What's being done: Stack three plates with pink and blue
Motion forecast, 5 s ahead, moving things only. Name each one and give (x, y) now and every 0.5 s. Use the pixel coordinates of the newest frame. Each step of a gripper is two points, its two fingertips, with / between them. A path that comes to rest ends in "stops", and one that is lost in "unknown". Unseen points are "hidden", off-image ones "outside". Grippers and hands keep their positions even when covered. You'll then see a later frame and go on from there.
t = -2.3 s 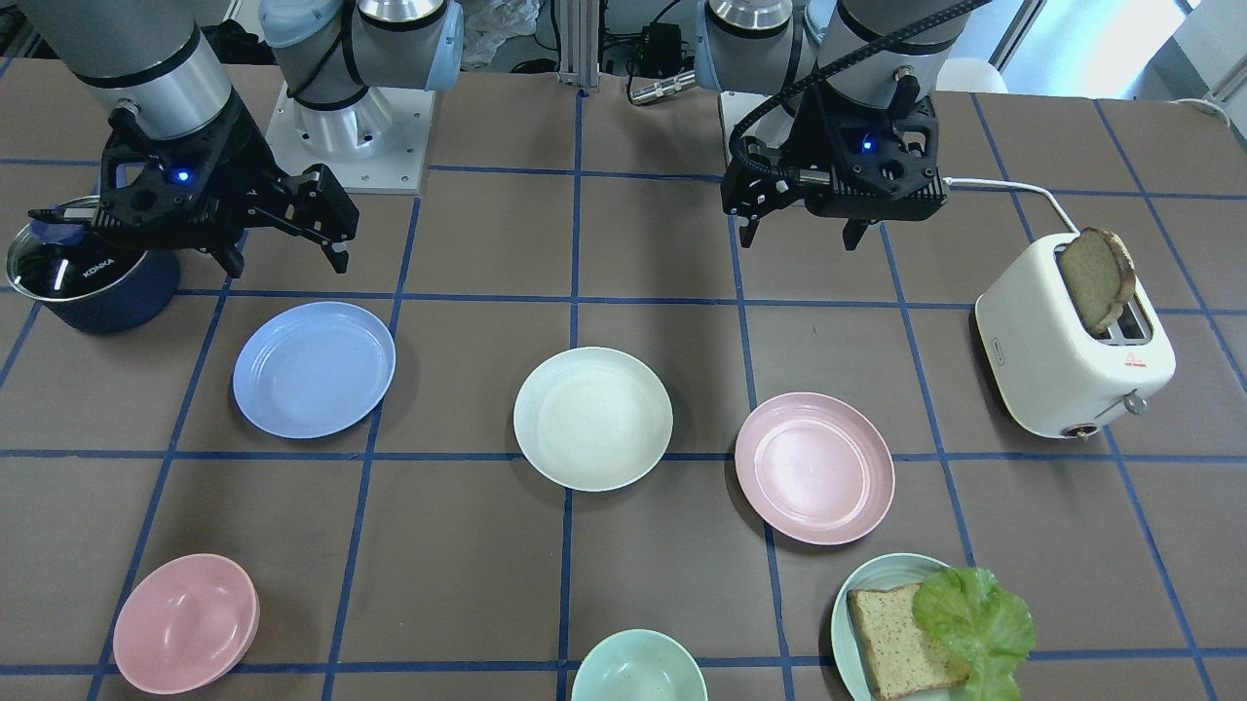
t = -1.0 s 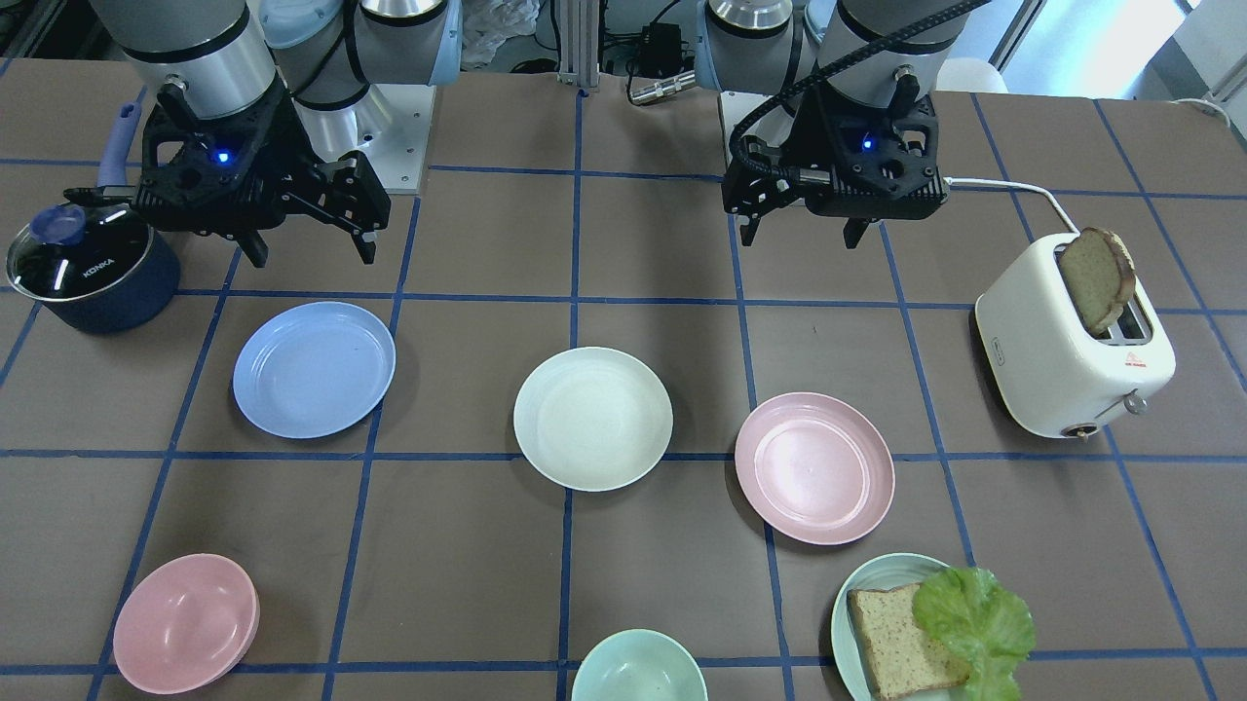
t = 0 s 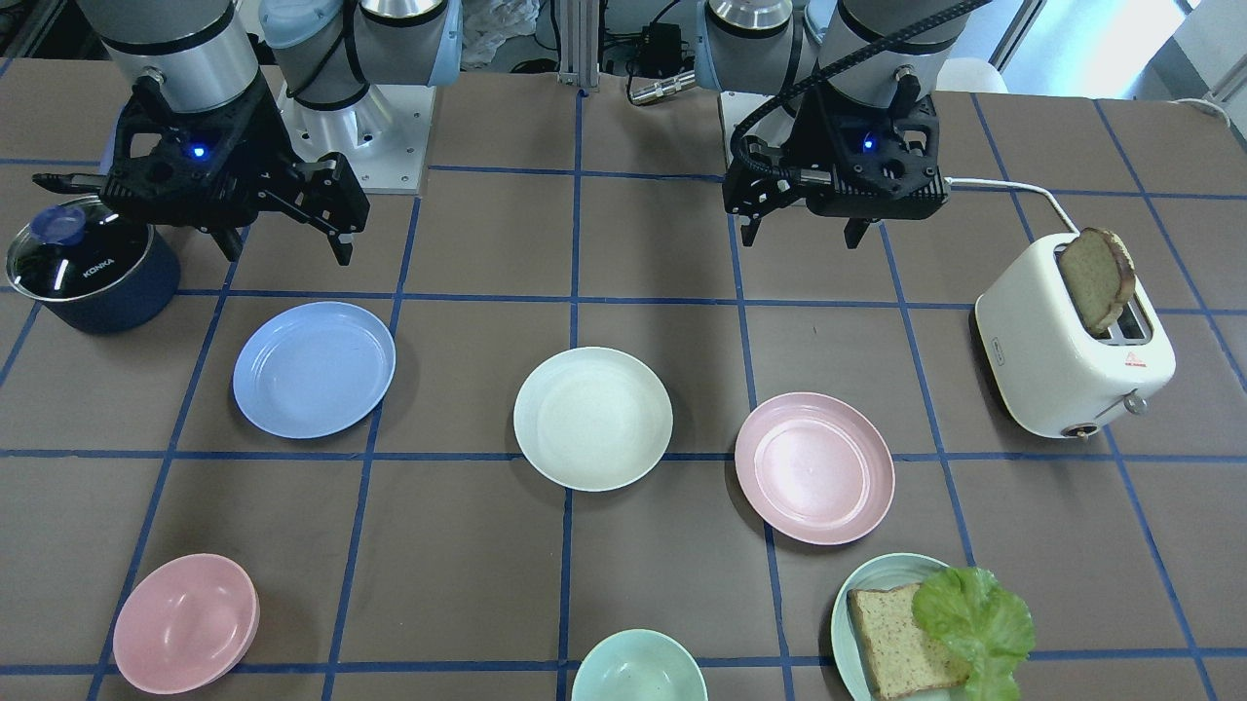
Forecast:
blue plate: (314, 368) (314, 368) (314, 368) (314, 368) (314, 368) (314, 368) (315, 368) (310, 371) (297, 378) (283, 385) (275, 388)
robot's left gripper: (844, 243)/(749, 241) (843, 242)/(749, 240) (844, 243)/(750, 241) (847, 243)/(753, 242) (848, 242)/(754, 241) (849, 242)/(755, 241) (847, 252)/(755, 251) (814, 367)/(732, 367) (788, 450)/(714, 452) (758, 464)/(712, 465) (739, 466)/(726, 466)
robot's right gripper: (342, 259)/(243, 255) (311, 269)/(213, 262) (260, 326)/(174, 317) (250, 364)/(175, 360) (268, 366)/(203, 365) (271, 370)/(214, 369) (264, 371)/(228, 370) (245, 372)/(242, 372) (224, 374)/(221, 374) (193, 377)/(190, 377) (195, 378)/(192, 378)

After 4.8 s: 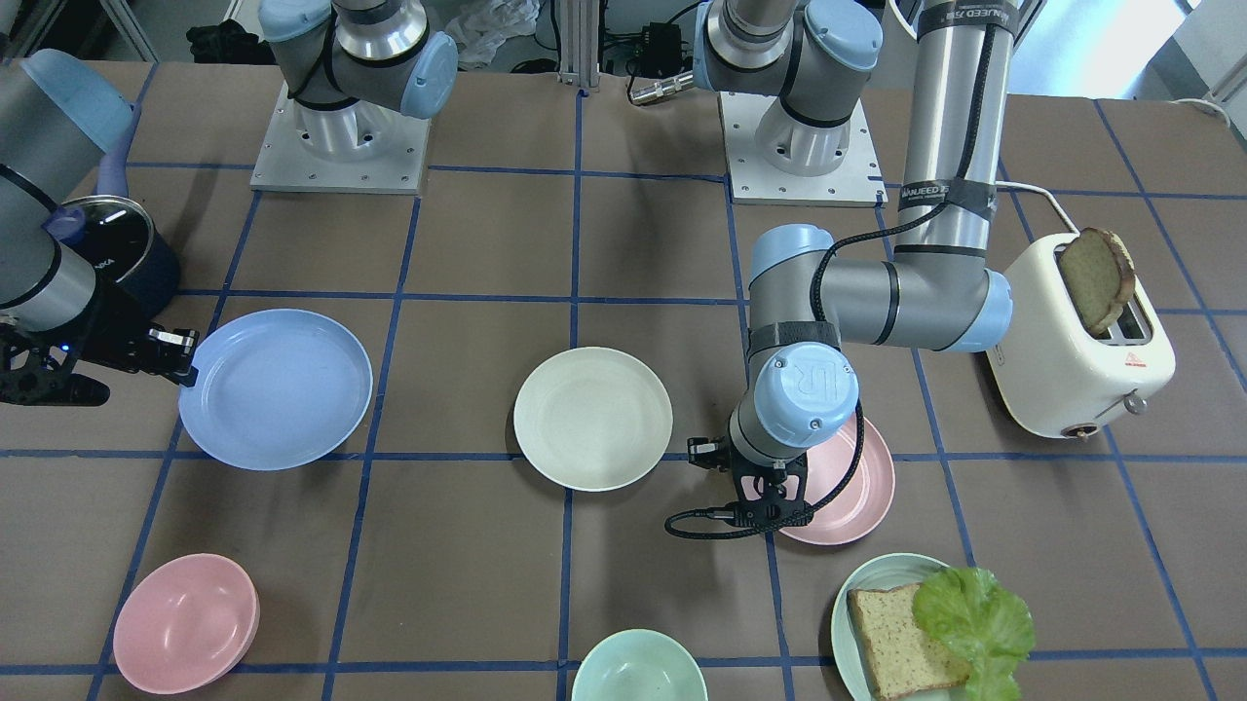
blue plate: (275, 389) (275, 387) (275, 384) (274, 386) (279, 389) (295, 392) (311, 395) (391, 396) (476, 397) (560, 397) (578, 404)
pink plate: (814, 467) (779, 459) (744, 451) (663, 416) (607, 395) (601, 405) (595, 414) (594, 415) (594, 415) (594, 415) hidden
robot's left gripper: (741, 465)/(722, 466) (738, 467)/(735, 467) (682, 448)/(679, 448) (569, 411)/(566, 412) (528, 401)/(525, 401) (527, 404)/(517, 406) (580, 408)/(518, 421) (714, 372)/(626, 376) (793, 279)/(699, 278) (807, 274)/(714, 275) (810, 274)/(717, 275)
robot's right gripper: (193, 379)/(190, 379) (198, 374)/(195, 374) (191, 374)/(188, 374) (189, 376)/(186, 376) (187, 377)/(184, 377) (187, 379)/(184, 379) (221, 379)/(218, 379) (308, 361)/(305, 361) (430, 362)/(427, 362) (491, 371)/(488, 370) (513, 377)/(508, 376)

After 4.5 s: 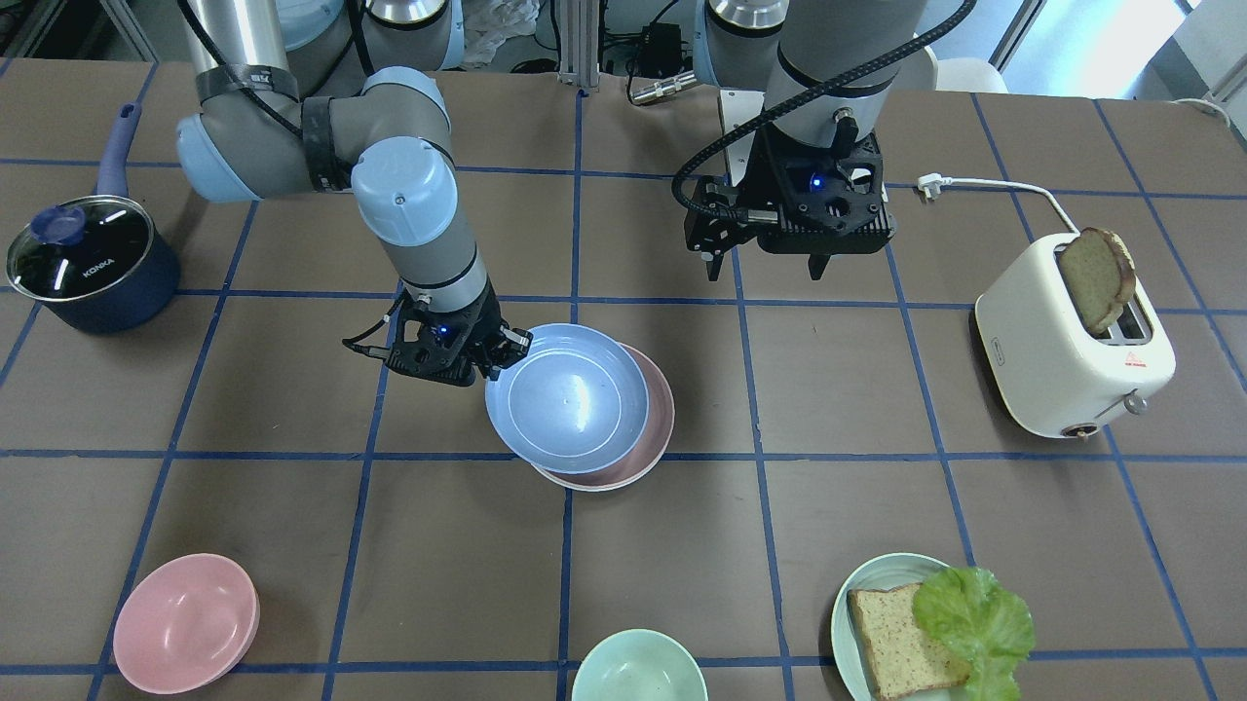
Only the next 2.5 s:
blue plate: (567, 397) (579, 404) (590, 411) stops
robot's right gripper: (493, 371)/(491, 371) (514, 378)/(508, 377) (487, 414)/(424, 406) (344, 381)/(252, 378) (328, 288)/(228, 287) (327, 265)/(225, 264)

